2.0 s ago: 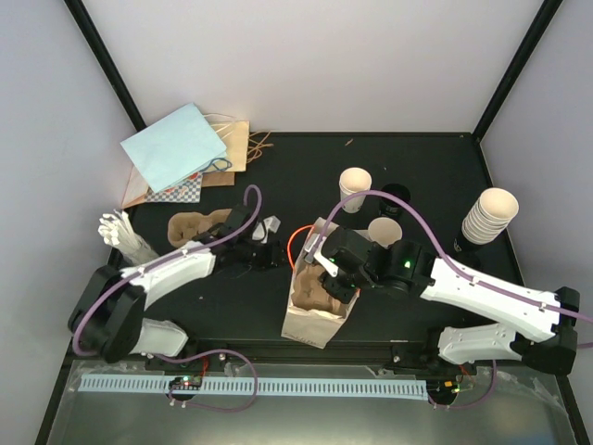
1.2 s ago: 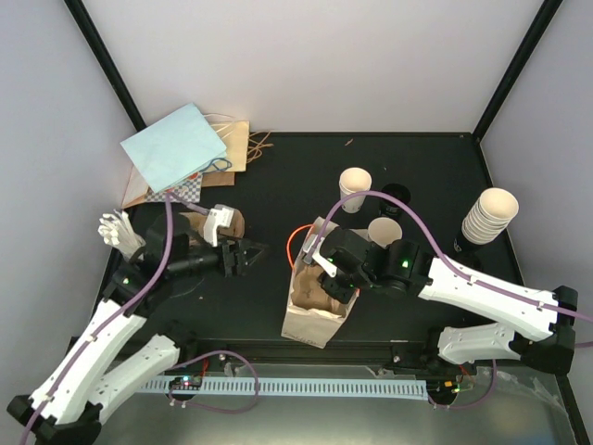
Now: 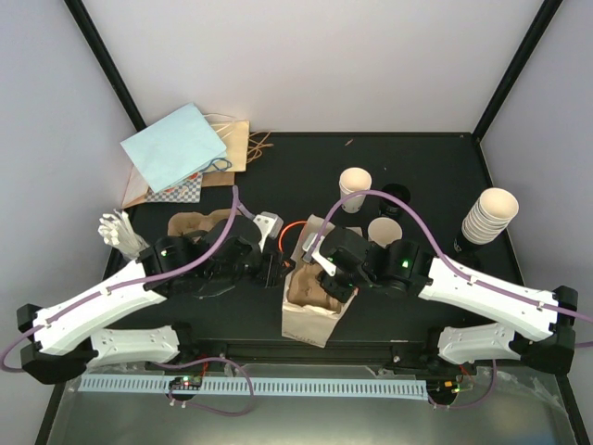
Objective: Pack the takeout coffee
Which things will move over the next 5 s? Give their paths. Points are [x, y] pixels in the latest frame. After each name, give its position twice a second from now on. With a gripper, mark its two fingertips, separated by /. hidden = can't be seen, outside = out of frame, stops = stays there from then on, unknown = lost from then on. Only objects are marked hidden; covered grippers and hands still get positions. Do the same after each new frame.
paper bag with orange handles: [319, 276] [316, 272] [318, 264] [319, 261] [321, 262] [321, 258] [322, 259] [322, 261] [320, 262] [319, 263] [315, 262]
brown pulp cup carrier: [317, 280] [317, 279] [317, 276] [315, 273] [315, 272] [312, 267] stops
robot's left gripper: [275, 259]/[293, 265] [278, 258]/[278, 258] [284, 245]/[284, 245] [290, 240]/[290, 240] [297, 240]/[298, 241] [296, 232]/[297, 233] [297, 233]/[297, 233] [304, 236]/[304, 236] [309, 243]/[309, 243] [293, 242]/[309, 258] [293, 281]/[303, 296]
robot's right gripper: [318, 278]/[324, 268] [318, 277]/[324, 268] [320, 272]/[326, 262] [316, 272]/[322, 263] [315, 267]/[323, 257] [311, 261]/[320, 253] [309, 263]/[318, 256] [312, 271]/[320, 265] [311, 275]/[318, 270] [309, 274]/[317, 268] [301, 268]/[310, 262]

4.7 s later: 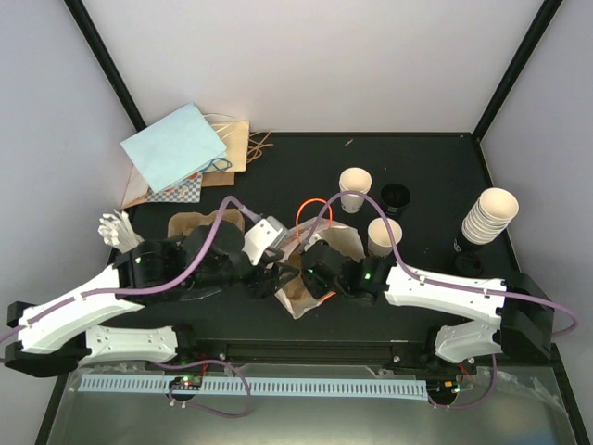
paper bag with orange handles: [318, 263] [309, 261] [302, 258] [298, 255] [293, 253] [288, 250] [286, 250] [283, 248] [280, 246] stops
brown pulp cup carrier: [309, 270] [307, 268] [305, 264] [303, 263] [300, 262] [298, 260] [295, 258] [293, 257] [291, 255] stops
robot's left gripper: [283, 256]/[298, 271] [305, 299]/[317, 320] [305, 305]/[318, 325] [312, 315]/[321, 334] [315, 301]/[329, 327] [315, 294]/[327, 311] [328, 300]/[329, 302] [316, 289]/[328, 306] [309, 286]/[322, 302] [307, 284]/[318, 299] [304, 278]/[317, 293]
robot's right gripper: [304, 271]/[312, 265] [300, 267]/[308, 261] [301, 268]/[309, 262] [301, 266]/[310, 260] [299, 265]/[308, 260] [299, 265]/[307, 259] [297, 264]/[305, 259] [296, 262]/[304, 256] stops

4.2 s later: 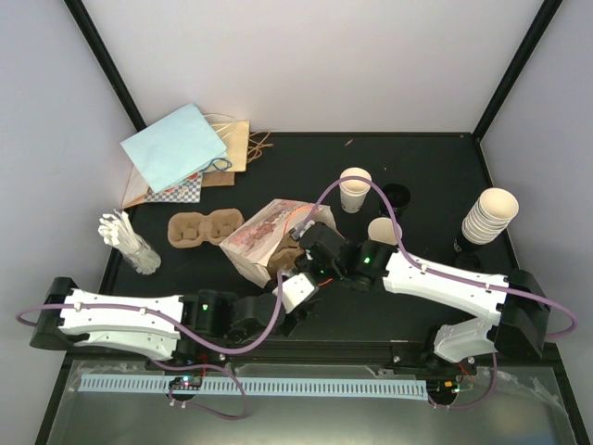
paper bag with orange handles: [280, 246] [278, 244] [276, 242] [279, 243] [284, 247] [290, 253] [290, 255] [292, 258] [297, 263] [299, 268] [299, 272]
robot's left gripper: [305, 283]/[318, 300] [308, 284]/[319, 299] [302, 274]/[314, 287] [310, 277]/[310, 278] [323, 298]/[323, 298] [324, 303]/[324, 303] [325, 306]/[325, 307] [325, 304]/[331, 321] [274, 239]/[297, 261] [271, 234]/[291, 244] [280, 248]/[281, 249]
robot's right gripper: [296, 263]/[304, 257] [294, 261]/[303, 256] [293, 259]/[301, 253] [294, 257]/[302, 252] [288, 263]/[296, 257] [289, 270]/[296, 264] [286, 270]/[294, 265] [285, 268]/[293, 262] [287, 271]/[294, 265] stops

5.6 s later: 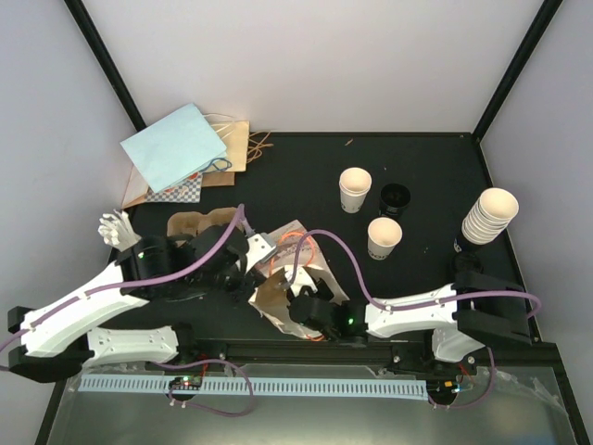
paper bag with orange handles: [296, 280] [285, 283] [277, 283] [271, 280] [269, 279] [268, 279] [266, 280] [269, 279] [271, 278] [266, 283] [267, 294]
brown pulp cup carrier: [284, 282] hidden hidden hidden hidden hidden [263, 273] [265, 275] [267, 276] [262, 273] hidden
robot's left gripper: [263, 278]/[263, 278] [248, 273]/[265, 293] [212, 239]/[241, 244] [227, 233]/[248, 231] [241, 240]/[257, 238] [245, 244]/[260, 242] [246, 246]/[260, 244] [247, 247]/[262, 245] [250, 249]/[264, 247] [253, 250]/[267, 249] [254, 251]/[268, 250]
robot's right gripper: [289, 284]/[297, 277] [285, 285]/[293, 279] [276, 286]/[283, 279] [272, 284]/[278, 277] [267, 280]/[274, 273] [258, 271]/[266, 264] [257, 277]/[270, 265] [265, 276]/[283, 256] [266, 269]/[271, 263] [254, 272]/[256, 270] [264, 285]/[267, 280]

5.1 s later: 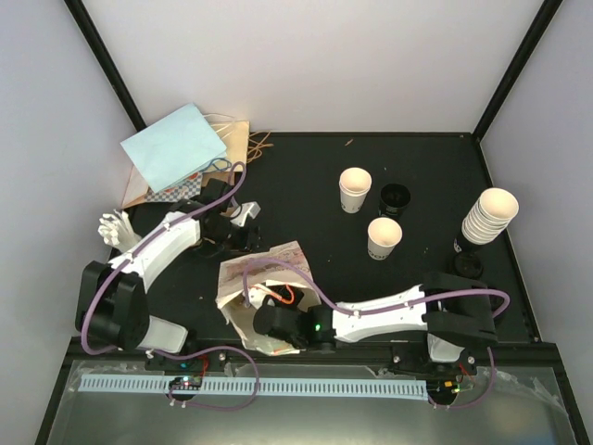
paper bag with orange handles: [268, 296] [265, 299] [266, 300] [269, 298] [275, 278] [281, 257] [296, 275] [310, 304] stops
brown pulp cup carrier: hidden hidden hidden hidden [274, 275] [280, 263] hidden hidden hidden hidden [310, 314]
robot's left gripper: [255, 251]/[269, 250] [257, 255]/[271, 255] [258, 258]/[272, 258] [259, 258]/[272, 258] [261, 245]/[278, 244] [238, 198]/[263, 194] [226, 204]/[251, 207] [240, 218]/[261, 225] [252, 239]/[273, 252] [267, 226]/[287, 252] [312, 237]/[313, 260]
robot's right gripper: [263, 287]/[267, 282] [255, 291]/[255, 291] [251, 288]/[251, 288] [258, 279]/[258, 279] [258, 272]/[259, 269] [274, 244]/[275, 242] [272, 221]/[274, 218] [279, 215]/[281, 212] [273, 220]/[275, 217] [302, 207]/[333, 181] [355, 212]/[400, 189]

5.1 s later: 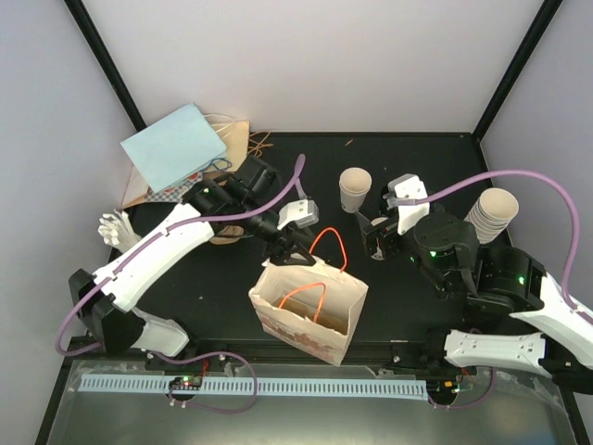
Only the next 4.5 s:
paper bag with orange handles: [309, 307] [302, 298] [287, 270] [281, 245] [274, 226] stops
robot's left gripper: [314, 241]/[314, 264] [318, 259]/[318, 259] [278, 224]/[278, 224] [261, 204]/[261, 204] [250, 190]/[259, 192] [188, 186]/[225, 187] [150, 223]/[190, 210] [190, 261]/[222, 251] [227, 279]/[238, 273] [253, 281]/[253, 281]
robot's right gripper: [357, 213]/[401, 191] [358, 217]/[402, 195] [362, 218]/[403, 202] [375, 225]/[401, 221] [366, 223]/[390, 220] [366, 222]/[392, 218] [376, 221]/[403, 219] [389, 239]/[419, 241] [387, 240]/[416, 244] [385, 240]/[413, 245]

